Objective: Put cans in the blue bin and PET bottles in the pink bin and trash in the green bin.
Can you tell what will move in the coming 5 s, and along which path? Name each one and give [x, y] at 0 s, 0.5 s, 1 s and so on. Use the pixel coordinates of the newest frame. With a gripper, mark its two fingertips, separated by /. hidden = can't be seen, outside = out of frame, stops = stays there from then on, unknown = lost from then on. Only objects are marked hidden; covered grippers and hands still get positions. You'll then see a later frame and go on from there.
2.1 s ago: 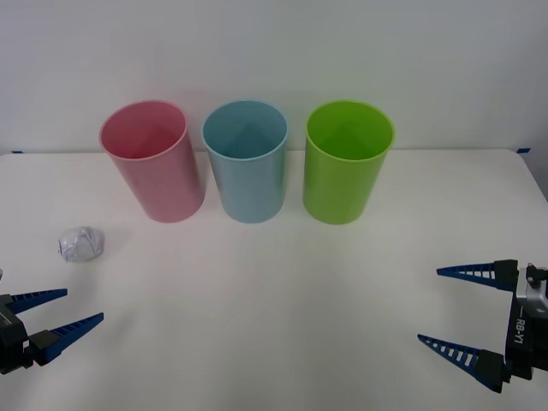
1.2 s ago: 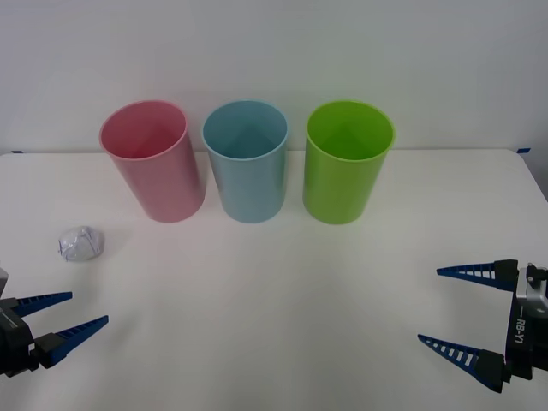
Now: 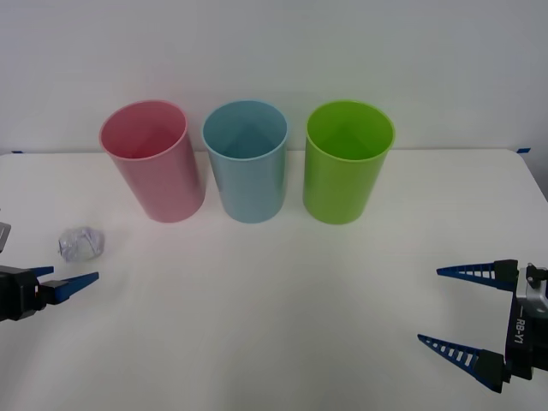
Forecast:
robot's left gripper: [94, 277]/[53, 271] [92, 261]/[46, 252] [82, 250]/[36, 245] [83, 247]/[38, 242] [86, 250]/[41, 244] [92, 249]/[49, 245] [97, 244]/[53, 240] [104, 244]/[61, 240] [102, 245]/[60, 242] [106, 246]/[64, 243] [107, 245]/[65, 243]

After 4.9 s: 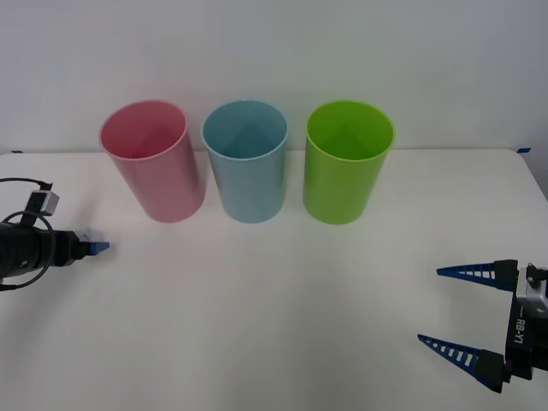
crumpled white paper ball: [81, 244] [83, 244] [86, 242] [88, 240] [85, 237] [76, 231] [68, 226] [61, 199] [70, 154] [112, 93] [193, 35]
robot's left gripper: [107, 246]/[64, 243] [107, 245]/[65, 242] [95, 243]/[82, 243] [94, 243]/[86, 243] [96, 235]/[89, 234] [87, 228]/[80, 227] [86, 229]/[80, 227] [77, 201]/[72, 197] [80, 151]/[76, 147] [137, 90]/[134, 85] [218, 24]/[213, 21]

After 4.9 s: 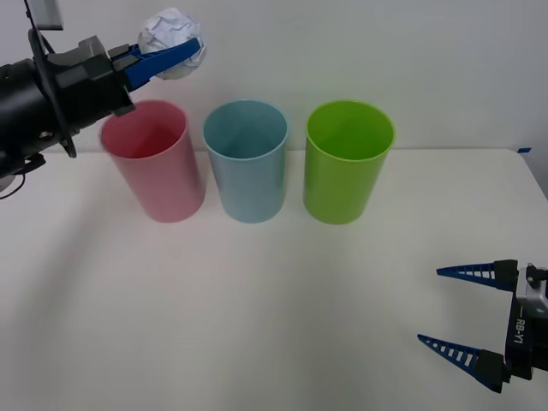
crumpled white paper ball: [172, 44] [250, 12] [283, 28] [312, 49] [342, 69] [343, 84] [344, 99] [352, 104] [348, 110] [346, 109] hidden
robot's left gripper: [197, 37]/[192, 34] [276, 2]/outside [336, 21]/[328, 19] [350, 48]/[342, 45] [360, 73]/[351, 71] [365, 85]/[356, 83] [358, 102]/[349, 99] [367, 107]/[358, 104] [360, 114]/[352, 112] [360, 112]/[351, 110] [378, 114]/[334, 104]

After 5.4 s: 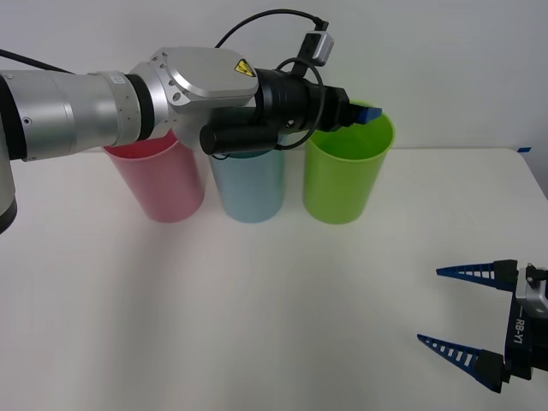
robot's left gripper: [379, 113]/[333, 103] [386, 98]/[338, 89] [392, 74]/[344, 65] [399, 25]/[348, 15] [381, 5]/outside [305, 15]/outside [231, 81]/[192, 53] [181, 151]/[149, 125] [155, 232]/[131, 202] [157, 272]/[130, 241] [163, 278]/[134, 252]

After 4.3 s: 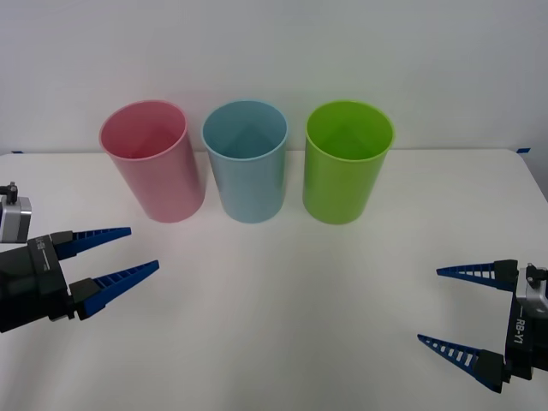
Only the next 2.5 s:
robot's left gripper: [154, 264]/[129, 232] [158, 278]/[129, 251] [166, 283]/[136, 258] [171, 298]/[141, 272] [161, 299]/[129, 273] [153, 303]/[120, 277]

